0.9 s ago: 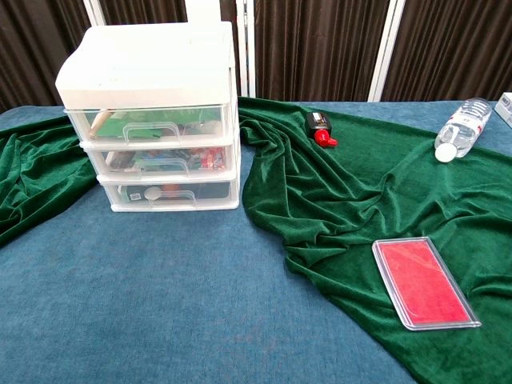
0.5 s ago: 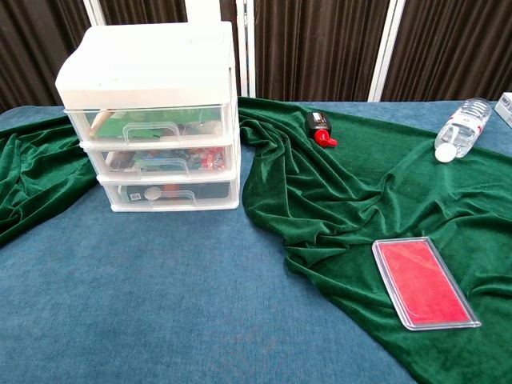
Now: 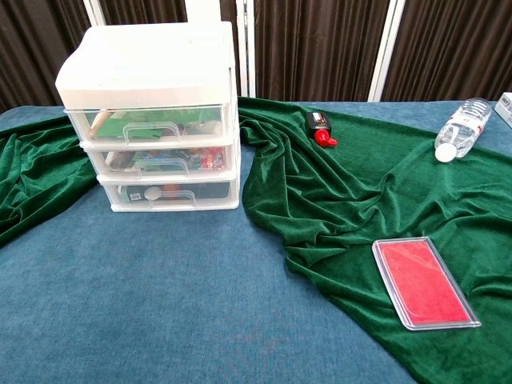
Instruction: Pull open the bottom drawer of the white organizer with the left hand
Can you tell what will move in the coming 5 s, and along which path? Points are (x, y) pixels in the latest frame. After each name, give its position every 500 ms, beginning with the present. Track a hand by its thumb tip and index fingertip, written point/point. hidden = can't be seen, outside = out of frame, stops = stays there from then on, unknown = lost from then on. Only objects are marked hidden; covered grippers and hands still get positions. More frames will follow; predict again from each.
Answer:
left robot hand: outside (41, 225)/(73, 172) (99, 222)/(120, 186) (135, 224)/(152, 197) (154, 227)/(166, 205) (165, 224)/(176, 203) (176, 223)/(185, 203) (185, 223)/(195, 203) (186, 217)/(197, 199) (189, 217)/(201, 200) (188, 230)/(212, 220)

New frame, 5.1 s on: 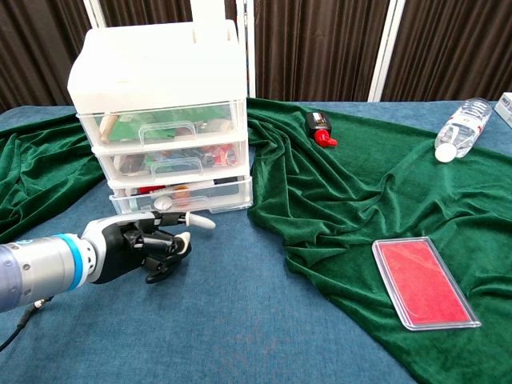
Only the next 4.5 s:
clear plastic bottom drawer: (181, 178) (181, 178) (181, 178) (181, 178) (181, 179) (181, 182) (183, 196) (185, 214) stops
left robot hand: (187, 234)/(214, 226) (168, 237)/(195, 218) (152, 223)/(183, 189) (143, 208)/(169, 181) (147, 211)/(171, 190) (148, 214)/(172, 196) (147, 226)/(175, 214) (144, 244)/(175, 236) (139, 239)/(171, 211) (126, 230)/(158, 186)

